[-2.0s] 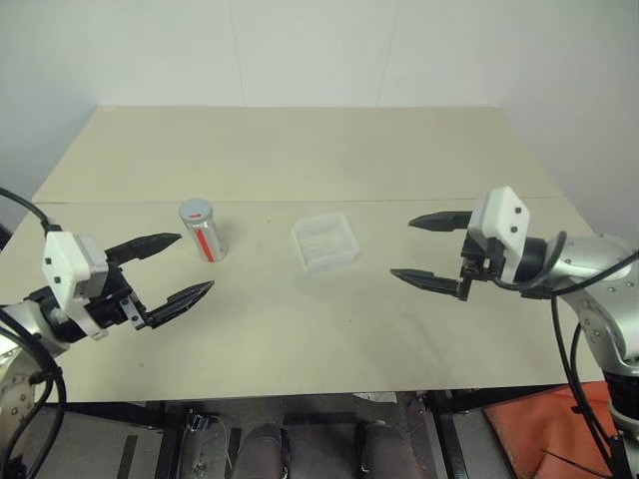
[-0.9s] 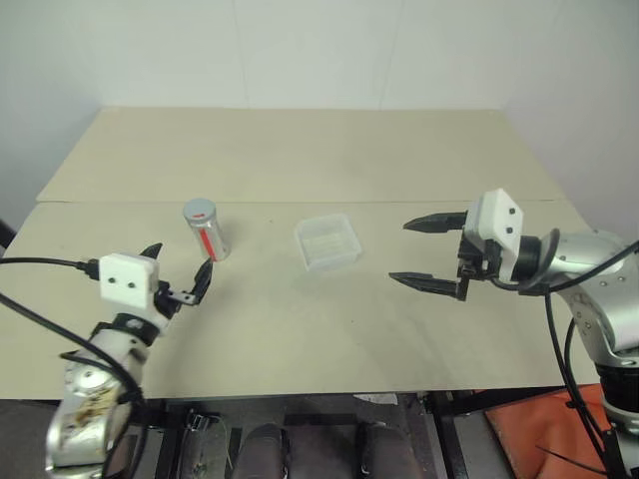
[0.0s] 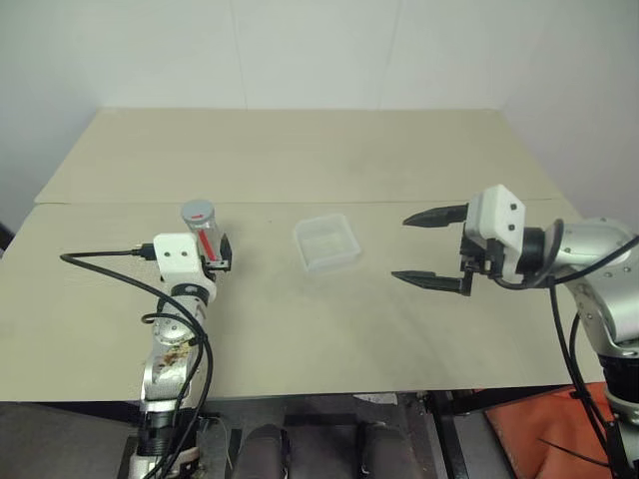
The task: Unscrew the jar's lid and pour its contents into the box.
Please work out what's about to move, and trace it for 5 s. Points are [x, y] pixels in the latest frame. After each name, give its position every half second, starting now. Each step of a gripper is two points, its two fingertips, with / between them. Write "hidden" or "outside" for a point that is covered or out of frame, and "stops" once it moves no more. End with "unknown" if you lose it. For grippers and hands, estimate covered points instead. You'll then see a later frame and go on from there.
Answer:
silver jar with red stripe: [205, 235] [205, 235] [205, 235] [205, 235] [208, 234] [239, 242] [270, 251] [283, 254] [281, 256] [272, 271] [270, 277]
gray lid with red mark: [197, 211] [197, 211] [197, 211] [197, 211] [201, 211] [233, 218] [266, 225] [279, 228] [277, 229] [267, 243] [264, 248]
left gripper: [178, 233]/[225, 233] [184, 223]/[229, 222] [189, 213]/[232, 212] [190, 213]/[232, 211] [194, 214]/[218, 212] [234, 221]/[252, 231] [275, 229]/[287, 251] [292, 232]/[301, 258] [291, 233]/[300, 261] [285, 246]/[294, 277] [284, 251]/[294, 282]
right gripper: [402, 223]/[390, 273] [402, 222]/[390, 273] [400, 222]/[388, 273] [399, 223]/[387, 275] [398, 223]/[387, 275] [352, 212]/[336, 261] [305, 201]/[285, 246] [282, 202]/[263, 242] [274, 211]/[263, 245] [252, 225]/[265, 263] [247, 218]/[267, 269]

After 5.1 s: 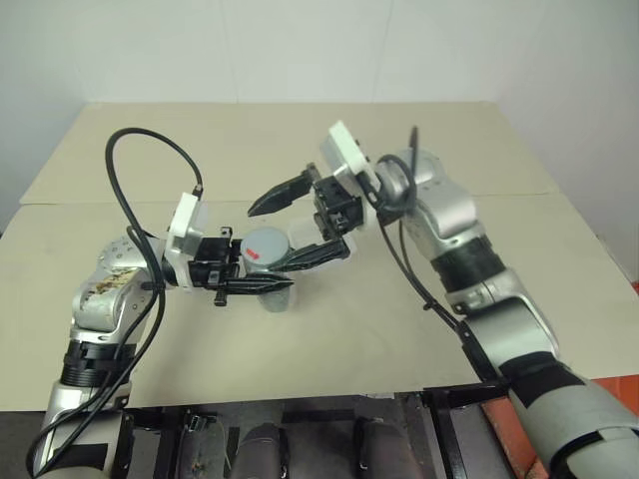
silver jar with red stripe: [271, 277] [262, 250] [264, 249] [264, 249] [252, 257] [253, 256] [261, 252] [261, 251] [259, 250] [256, 250] [266, 247]
gray lid with red mark: [265, 247] [254, 220] [257, 219] [258, 220] [245, 226] [246, 227] [255, 222] [256, 220] [254, 220] [250, 221] [261, 217]
left gripper: [285, 251]/[295, 281] [271, 226]/[281, 253] [273, 226]/[283, 252] [273, 226]/[283, 252] [268, 232]/[274, 260] [271, 231]/[276, 259] [276, 228]/[282, 256] [276, 227]/[282, 255] [275, 226]/[280, 253] [276, 226]/[279, 253] [282, 224]/[288, 250]
right gripper: [248, 214]/[268, 268] [270, 195]/[259, 250] [250, 192]/[222, 237] [253, 191]/[224, 232] [289, 190]/[264, 231] [290, 186]/[268, 233] [257, 184]/[233, 233] [253, 186]/[228, 232] [275, 189]/[251, 235] [315, 187]/[292, 230] [265, 179]/[238, 226]

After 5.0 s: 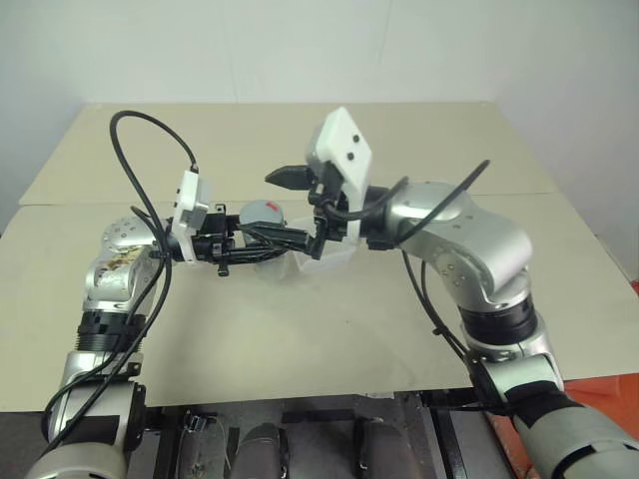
right gripper: [265, 179]/[238, 226] [255, 190]/[229, 233] [281, 188]/[257, 230] [297, 187]/[274, 231] [263, 189]/[240, 239] [254, 186]/[229, 232] [273, 190]/[249, 235] [283, 194]/[260, 241] [268, 195]/[244, 242] [260, 198]/[235, 241] [257, 199]/[235, 237]

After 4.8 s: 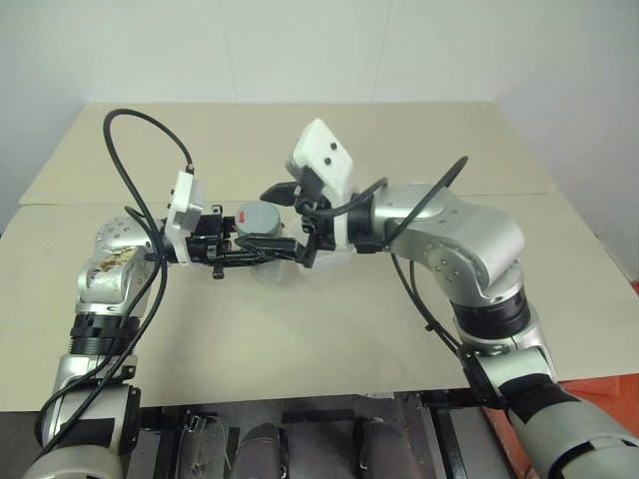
silver jar with red stripe: [263, 249] [263, 249] [263, 249] [264, 256] [253, 229] [250, 217] [266, 203] [312, 139] [292, 150] [272, 161] [248, 197]
gray lid with red mark: [258, 219] [257, 218] [256, 218] [282, 183] [364, 200] [402, 252] [398, 259] hidden hidden [403, 261] [403, 261]
left gripper: [280, 225]/[286, 251] [280, 225]/[286, 251] [280, 225]/[286, 251] [282, 235]/[286, 262] [266, 206]/[277, 232] [258, 194]/[275, 216] [275, 185]/[292, 203] [319, 140]/[340, 135] [292, 144]/[310, 136] [264, 149]/[279, 137] [235, 183]/[260, 179]
right gripper: [260, 198]/[235, 241] [254, 201]/[235, 233] [253, 201]/[234, 233] [278, 164]/[260, 198] [360, 189]/[344, 206] [405, 240]/[388, 253] [416, 240]/[389, 267] [388, 224]/[369, 259] [387, 222]/[367, 256] [386, 220]/[366, 254] [381, 223]/[361, 255]

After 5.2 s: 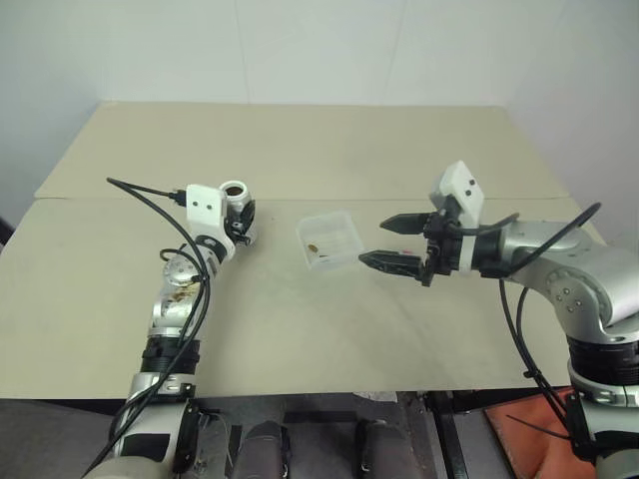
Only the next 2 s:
left gripper: [224, 200]/[254, 200] [217, 219]/[263, 226] [210, 234]/[249, 255] [210, 243]/[238, 285] [211, 247]/[235, 297]
right gripper: [379, 225]/[358, 256] [375, 231]/[353, 263] [384, 238]/[363, 273] [394, 245]/[375, 283] [400, 246]/[381, 286]

